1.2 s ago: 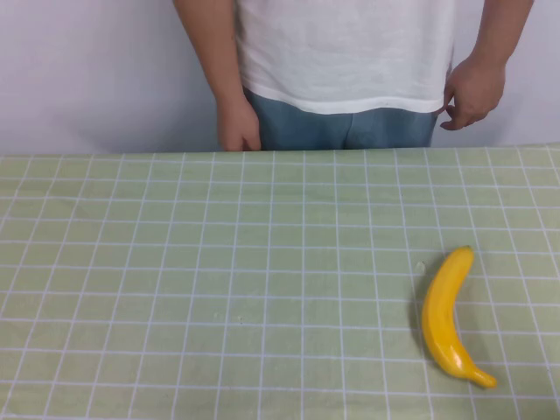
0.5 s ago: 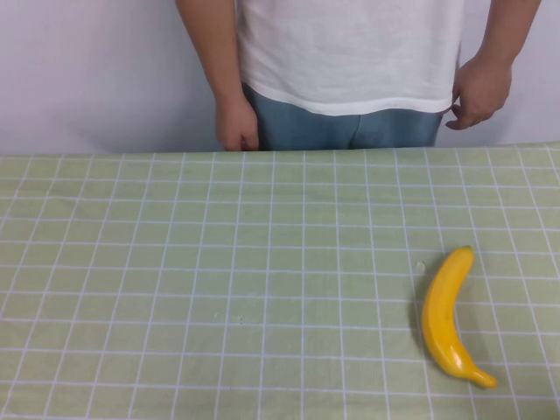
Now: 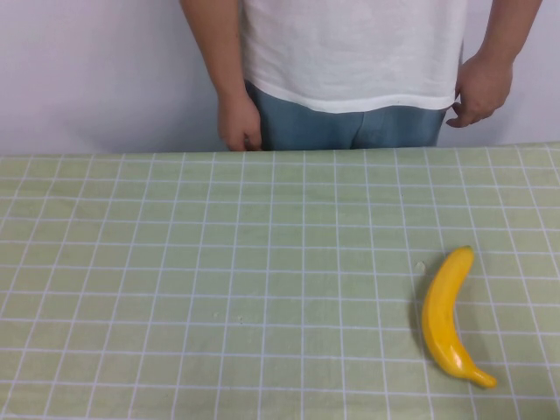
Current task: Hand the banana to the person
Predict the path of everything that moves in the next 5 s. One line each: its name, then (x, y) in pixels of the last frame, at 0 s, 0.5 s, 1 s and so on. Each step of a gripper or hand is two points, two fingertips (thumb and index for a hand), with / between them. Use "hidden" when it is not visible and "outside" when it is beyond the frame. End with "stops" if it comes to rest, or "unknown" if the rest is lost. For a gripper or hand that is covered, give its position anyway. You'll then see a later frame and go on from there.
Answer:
yellow banana: (442, 318) (442, 318) (442, 318) (442, 318) (441, 316) (441, 313) (440, 311) (386, 262) (331, 214) (277, 166) (287, 138)
human hand on the left: (257, 148)/(248, 153) (259, 146)/(256, 152) (261, 145)/(265, 151) (263, 144)/(274, 150) (265, 138)/(278, 146) (266, 133)/(281, 141) (268, 128)/(285, 136) (277, 142)/(308, 151) (286, 156)/(330, 167) (296, 171)/(353, 182) (280, 131)/(317, 118)
human hand on the right: (453, 102)/(447, 123) (454, 100)/(448, 120) (456, 97)/(449, 118) (457, 94)/(451, 115) (455, 94)/(449, 116) (454, 94)/(447, 116) (452, 94)/(445, 116) (454, 95)/(447, 116) (455, 96)/(448, 116) (457, 96)/(450, 116) (457, 90)/(452, 111)
robot's right gripper: outside outside outside outside (493, 321)/(542, 311) (423, 306)/(465, 295) (423, 290)/(424, 290) (331, 115)/(332, 116) (253, 113)/(256, 115) (238, 99)/(277, 121) (278, 68)/(322, 87)

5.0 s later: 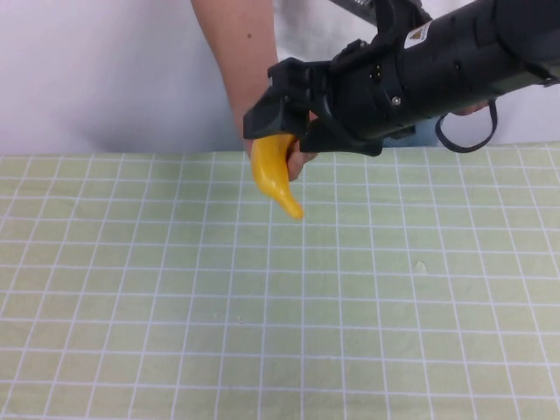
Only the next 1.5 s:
human hand on the left: (280, 131)/(317, 118) (281, 137)/(320, 122) (282, 142)/(323, 126) (283, 146)/(326, 129)
robot's right gripper: (278, 68)/(322, 87) (441, 104)/(441, 104) (540, 187)/(540, 187) outside

